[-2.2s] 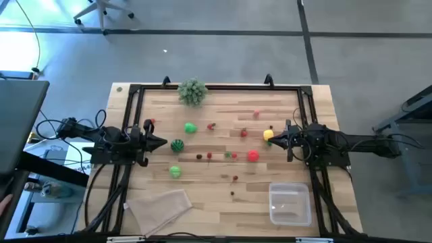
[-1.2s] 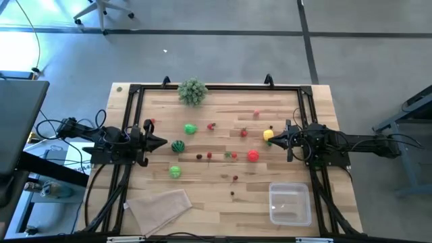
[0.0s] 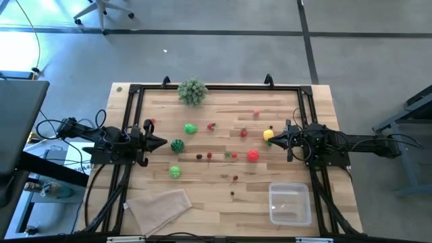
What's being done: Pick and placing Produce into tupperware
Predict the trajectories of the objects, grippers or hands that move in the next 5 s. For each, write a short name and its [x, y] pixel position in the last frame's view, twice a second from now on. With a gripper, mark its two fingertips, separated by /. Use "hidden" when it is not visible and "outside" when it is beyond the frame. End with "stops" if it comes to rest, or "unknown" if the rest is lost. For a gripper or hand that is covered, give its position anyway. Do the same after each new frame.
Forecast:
clear plastic container: [290, 204] [290, 204] [290, 204] [290, 204] [290, 204] [290, 204] [290, 204] [290, 204] [290, 204] [290, 204] [285, 197]
robot's left gripper: [167, 142]/[167, 142] [167, 142]/[167, 142] [167, 142]/[167, 142] [167, 141]/[167, 141] [165, 139]/[165, 139] [162, 130]/[162, 130] [169, 134]/[169, 134] stops
robot's right gripper: [268, 140]/[268, 140] [268, 140]/[268, 140] [268, 139]/[268, 139] [268, 135]/[268, 135] [275, 121]/[275, 121] [279, 113]/[279, 113] [274, 133]/[274, 132] [273, 168]/[273, 168] [274, 189]/[274, 189] [276, 191]/[276, 191] [271, 186]/[271, 186]

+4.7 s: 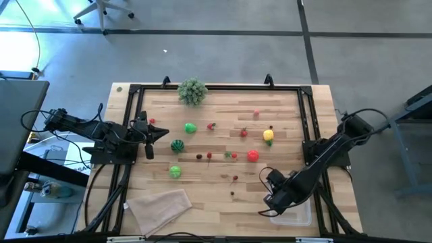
clear plastic container: [290, 204] [281, 193] [271, 182] [262, 167] [255, 157] [252, 156] [238, 153] [228, 151] stops
red toy tomato: [253, 156] hidden hidden hidden hidden hidden hidden [249, 136] stops
small red toy radish with leaves: [232, 155] [232, 155] [232, 155] [232, 155] [232, 155] [230, 155] hidden hidden hidden [211, 148] [211, 148]
robot's right gripper: [276, 191]/[276, 191] [265, 182]/[265, 182] [256, 168]/[256, 168] [248, 153]/[248, 153] [241, 142]/[241, 142] [239, 153]/[239, 153] [224, 154]/[224, 154] [214, 149]/[214, 149] [224, 150]/[224, 150] [228, 168]/[228, 168] [229, 162]/[229, 162]

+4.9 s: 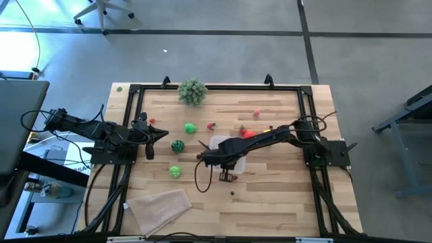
robot's right gripper: [227, 165]/[227, 165] [232, 139]/[232, 139] [256, 112]/[256, 112] [280, 128]/[280, 128] [267, 130]/[268, 130] [268, 130]/[276, 129] [267, 134]/[274, 132] [267, 133]/[274, 131] [265, 133]/[275, 130] [262, 138]/[273, 134] [260, 139]/[271, 135]

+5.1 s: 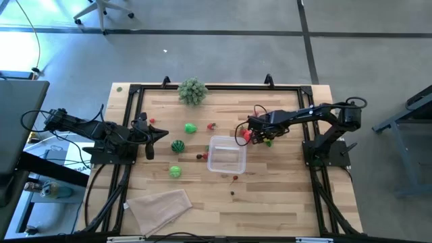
yellow toy fruit with green leaves: [267, 137] [267, 137] [267, 137] [265, 135] [259, 130] [246, 129] [232, 137] [225, 143] hidden [226, 152] [227, 153]
robot's right gripper: [260, 139]/[271, 135] [260, 138]/[269, 136] [261, 138]/[268, 136] [260, 138]/[267, 136] [247, 130]/[251, 127] [248, 134]/[245, 124] [225, 145]/[225, 136] [219, 155]/[221, 147] stops

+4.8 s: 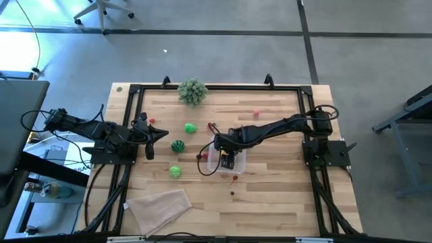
robot's right gripper: [223, 157]/[225, 148] [221, 154]/[223, 144] [245, 135]/[248, 125] [270, 126]/[276, 117] [266, 129]/[275, 125] [268, 127]/[277, 126] [266, 127]/[275, 127] [266, 127]/[273, 127] [267, 127]/[272, 127] stops

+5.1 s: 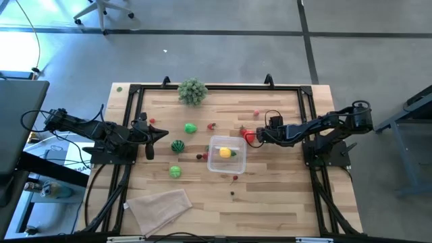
robot's right gripper: [267, 128]/[270, 127] [268, 127]/[269, 127] [264, 125]/[266, 125] [258, 118]/[259, 117] [234, 129]/[235, 128] [228, 148]/[228, 147] [228, 150]/[228, 148] [230, 156]/[230, 154] [231, 152]/[232, 150] stops

